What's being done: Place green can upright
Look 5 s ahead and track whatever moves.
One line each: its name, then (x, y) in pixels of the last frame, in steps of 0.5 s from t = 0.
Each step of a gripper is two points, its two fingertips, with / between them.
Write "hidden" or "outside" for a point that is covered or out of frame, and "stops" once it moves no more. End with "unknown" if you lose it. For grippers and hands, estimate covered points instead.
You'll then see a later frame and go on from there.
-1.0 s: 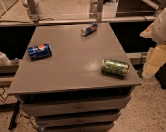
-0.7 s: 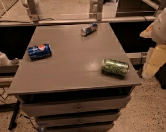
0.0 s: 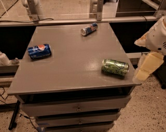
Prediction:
green can: (115, 67) (115, 67) (115, 67) (115, 67) (115, 68) (116, 62) (121, 55) (120, 52) (114, 50) (108, 48) (107, 48)
robot gripper: (136, 82)/(135, 43) (119, 84)/(121, 48) (110, 85)/(113, 51) (106, 84)/(108, 56) (105, 79)/(107, 62) (107, 71)/(109, 57) (111, 61)/(112, 49) (109, 56)/(110, 45) (103, 51)/(106, 42) (97, 49)/(101, 40) (97, 48)/(101, 39)

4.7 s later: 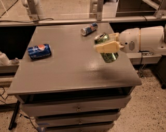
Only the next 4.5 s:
green can: (106, 48) (108, 48) (110, 48) (111, 49) (109, 53) (111, 54) (112, 55) (113, 56) stops
robot gripper: (95, 48)/(99, 39) (98, 48)/(102, 39) (101, 47)/(106, 38) (103, 48)/(108, 39) (102, 52)/(107, 43) (104, 53)/(109, 44) (105, 55)/(110, 45) (107, 58)/(112, 45) (112, 66)/(117, 42) (128, 59)/(134, 35)

